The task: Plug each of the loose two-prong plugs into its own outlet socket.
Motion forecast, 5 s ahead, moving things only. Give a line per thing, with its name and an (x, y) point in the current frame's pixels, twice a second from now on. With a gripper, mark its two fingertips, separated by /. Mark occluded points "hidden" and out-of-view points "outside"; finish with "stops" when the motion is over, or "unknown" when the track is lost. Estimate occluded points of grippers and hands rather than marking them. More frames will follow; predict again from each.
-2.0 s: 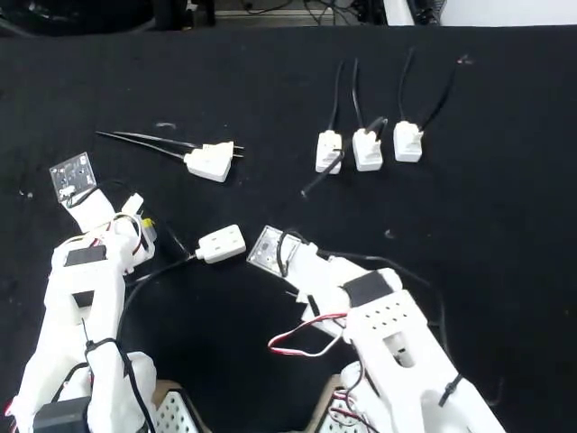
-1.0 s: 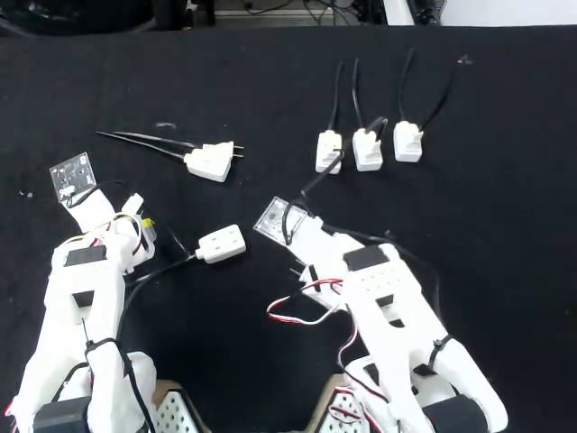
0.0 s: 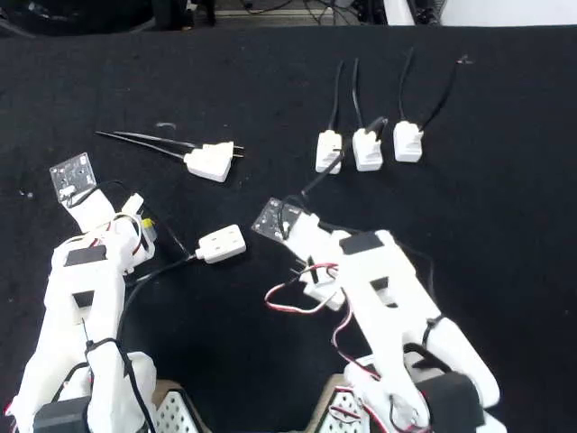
white two-prong plug with black cord: (314, 273) (311, 273) (309, 273) (307, 272) (304, 271) (309, 264) (308, 267) (301, 269) (279, 257) (247, 237) (236, 236)
left gripper: (147, 220)/(126, 226) (147, 220)/(126, 226) (147, 220)/(126, 226) (147, 220)/(126, 226) (147, 220)/(126, 226) (147, 220)/(126, 226) (147, 220)/(126, 226) (147, 220)/(126, 226) (147, 220)/(126, 226) (152, 220)/(131, 225) (164, 222)/(141, 225)
right gripper: (310, 281)/(319, 267) (308, 281)/(317, 267) (306, 281)/(315, 266) (303, 280)/(312, 266) (301, 279)/(310, 264) (305, 272)/(315, 258) (303, 275)/(313, 261) (296, 276)/(306, 262) (275, 265)/(285, 251) (243, 245)/(253, 231) (231, 244)/(242, 231)

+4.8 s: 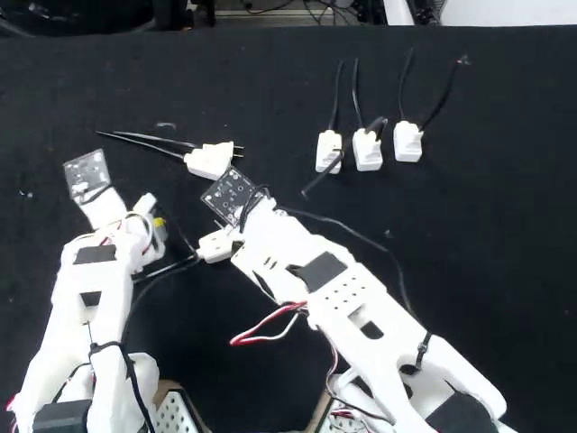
white two-prong plug with black cord: (238, 235) (232, 239) (228, 242) (227, 242) (226, 243) (224, 244) (222, 243) stops
left gripper: (160, 220)/(137, 225) (170, 226)/(146, 226) (178, 227)/(153, 226) (184, 223)/(156, 223) (190, 219)/(159, 221) (193, 222)/(162, 224) (197, 225)/(164, 226) (197, 225)/(165, 226) (197, 226)/(166, 225) stops
right gripper: (234, 242)/(244, 229) (227, 246)/(238, 234) (223, 249)/(234, 236) (222, 249)/(233, 237) (221, 250)/(232, 237) (219, 251)/(230, 238) stops

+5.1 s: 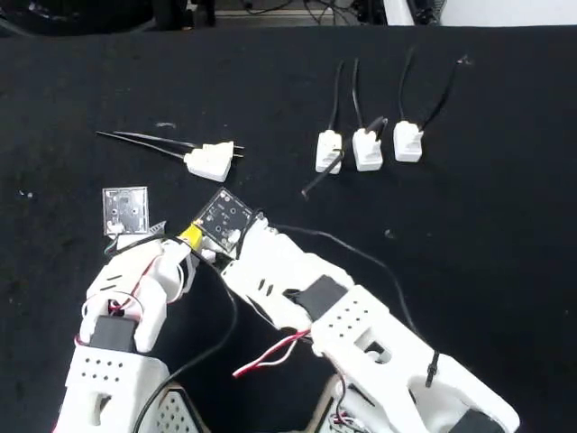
white two-prong plug with black cord: (216, 243) (217, 242) (217, 241) (216, 239) (216, 238) (218, 237) (219, 236) (212, 220) (229, 227) (253, 240) (271, 248)
left gripper: (197, 224)/(166, 221) (198, 219)/(166, 220) (198, 218)/(165, 220) (198, 218)/(164, 219) (200, 222)/(167, 222) (204, 227)/(172, 225) (207, 232)/(176, 228) (214, 236)/(181, 232) (197, 231)/(164, 231) (174, 223)/(141, 229) (156, 216)/(123, 227)
right gripper: (215, 252)/(226, 239) (217, 252)/(228, 239) (218, 252)/(229, 239) (218, 251)/(229, 238) (219, 251)/(230, 238) (220, 251)/(231, 238) (221, 251)/(232, 238) (222, 243)/(234, 231) (238, 241)/(249, 229) (257, 240)/(267, 229) (271, 240)/(281, 228)

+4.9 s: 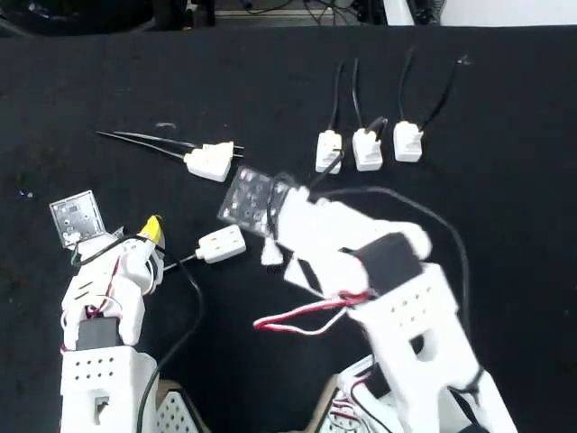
white two-prong plug with black cord: (271, 250) (269, 242) (265, 236) (258, 237) (256, 237) (268, 235) (290, 247) (310, 269) (312, 285) (300, 293) (292, 295)
right gripper: (272, 240)/(282, 228) (267, 241)/(278, 229) (260, 239)/(272, 229) (252, 239)/(264, 229) (250, 239)/(263, 229) (262, 239)/(275, 228) (285, 249)/(298, 239) (305, 270)/(317, 259) (308, 284)/(318, 272) (297, 288)/(305, 275) (293, 286)/(301, 272)

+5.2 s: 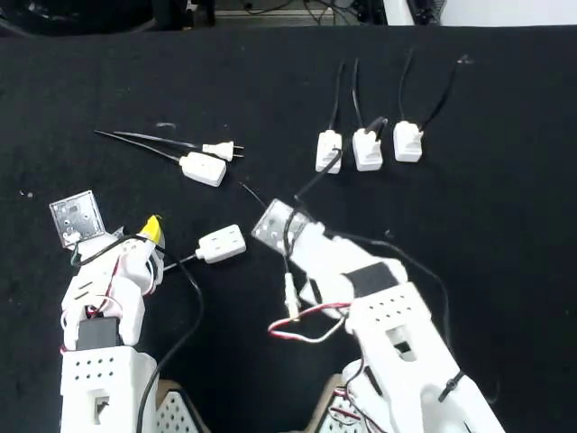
white two-prong plug with black cord: (291, 295) (284, 299) (272, 301) (268, 303) (268, 304) (277, 302) (301, 299) (325, 295) (330, 298) (304, 312) (295, 318)
right gripper: (296, 283)/(304, 271) (280, 290)/(288, 277) (268, 287)/(278, 276) (263, 286)/(274, 275) (263, 286)/(274, 275) (272, 286)/(284, 275) (296, 285)/(307, 275) (319, 284)/(331, 274) (324, 289)/(335, 279) (301, 302)/(308, 290) (294, 308)/(296, 294)

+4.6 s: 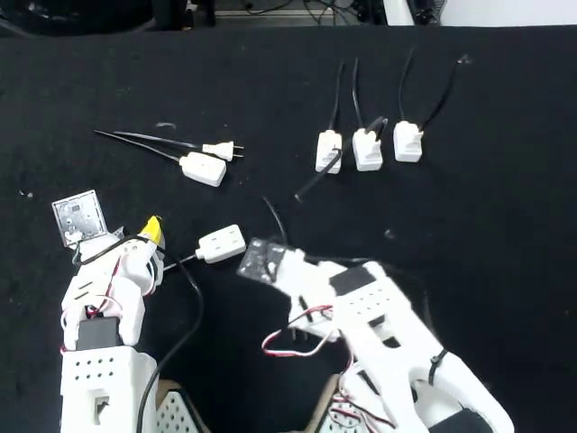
white two-prong plug with black cord: (298, 315) (294, 318) (294, 318) (285, 320) (272, 323) (279, 323) (300, 324) (343, 320) (343, 329) (331, 342) (324, 350)
left gripper: (156, 216)/(124, 226) (156, 216)/(124, 226) (114, 217)/(84, 237) stops
right gripper: (297, 305)/(303, 292) (293, 309)/(295, 294) (293, 309)/(295, 294) (284, 309)/(286, 295) (270, 309)/(274, 295) (276, 305)/(285, 293) (296, 302)/(307, 292) (334, 301)/(346, 291) (336, 310)/(346, 299) (328, 323)/(335, 310) (323, 330)/(328, 316)

